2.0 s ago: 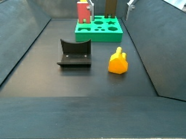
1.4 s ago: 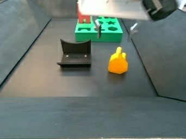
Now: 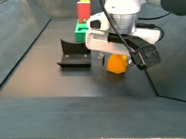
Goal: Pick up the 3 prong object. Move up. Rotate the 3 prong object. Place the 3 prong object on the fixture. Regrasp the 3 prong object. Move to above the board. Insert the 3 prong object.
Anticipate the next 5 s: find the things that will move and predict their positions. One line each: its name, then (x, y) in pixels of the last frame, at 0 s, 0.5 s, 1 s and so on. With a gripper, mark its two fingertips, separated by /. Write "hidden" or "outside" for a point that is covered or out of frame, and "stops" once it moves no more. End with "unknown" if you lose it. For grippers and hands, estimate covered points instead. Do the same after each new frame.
orange three-prong object: (117, 61) (119, 61) (121, 61) (121, 59) (122, 57) (121, 45) (121, 36) (123, 36) (126, 37) (130, 38) (132, 39)
gripper: (104, 65)/(126, 70) (109, 67)/(131, 72) (115, 68)/(124, 71) (114, 69)/(124, 71) (115, 65)/(125, 68) (114, 53)/(124, 55) (114, 44)/(124, 47) (115, 43)/(124, 48) (116, 43)/(122, 48) (118, 42)/(120, 48) (120, 43)/(118, 48)

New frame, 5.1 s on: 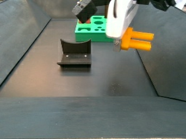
orange three-prong object: (133, 39) (132, 41) (130, 42) (127, 44) (125, 49) (122, 58) (121, 64) (120, 66) stops
gripper: (120, 43)/(118, 48) (122, 43)/(116, 47) (123, 44)/(115, 47) (124, 45)/(114, 46) (124, 49)/(114, 49) (122, 58)/(113, 59) (121, 65)/(111, 65) (127, 60)/(105, 61) (130, 50)/(106, 50) (131, 43)/(109, 46) (128, 42)/(111, 50)

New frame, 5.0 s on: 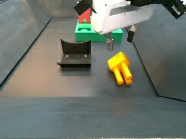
gripper: (128, 42)/(111, 50) (124, 41)/(115, 52) (120, 40)/(119, 53) (116, 40)/(124, 53) (113, 41)/(128, 52) (110, 42)/(131, 50) (108, 44)/(132, 48) (107, 46)/(132, 46) (107, 51)/(131, 51) (107, 60)/(129, 60) (106, 66)/(127, 66)

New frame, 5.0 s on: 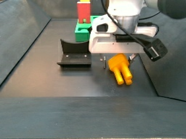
orange three-prong object: (120, 67) (121, 63) (125, 49) (129, 35) (133, 21) (120, 22) (105, 24) (93, 19) (82, 14) (78, 15) (76, 24)
gripper: (106, 66)/(127, 66) (112, 62)/(121, 62) (113, 53)/(123, 53) (114, 40)/(126, 40) (117, 25)/(130, 25) (107, 26)/(118, 26) (95, 27)/(106, 27) (84, 24)/(94, 25) (74, 14)/(85, 15) (69, 13)/(80, 13) (70, 14)/(81, 15)

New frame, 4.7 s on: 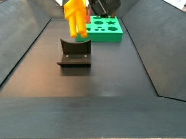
orange three-prong object: (76, 15) (77, 30) (77, 44) (76, 47) stops
gripper: (69, 12)/(80, 13) (70, 22)/(81, 22) (70, 38)/(80, 38) (70, 39)/(80, 39) (63, 37)/(84, 36) (60, 21)/(83, 21) (59, 7)/(83, 6) (61, 4)/(85, 2) (61, 6)/(85, 3) stops

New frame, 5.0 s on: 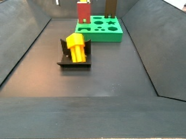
orange three-prong object: (76, 47) (76, 47) (76, 47) (76, 47) (76, 47) (76, 47) (75, 44) (72, 26) (69, 9) hidden hidden
gripper: (61, 5)/(86, 3) (61, 4)/(87, 2) (62, 11)/(88, 9) (65, 31)/(88, 29) (66, 44)/(88, 43) (66, 47)/(87, 46) (71, 44)/(80, 44) (68, 29)/(78, 28) (63, 8)/(75, 5) outside outside

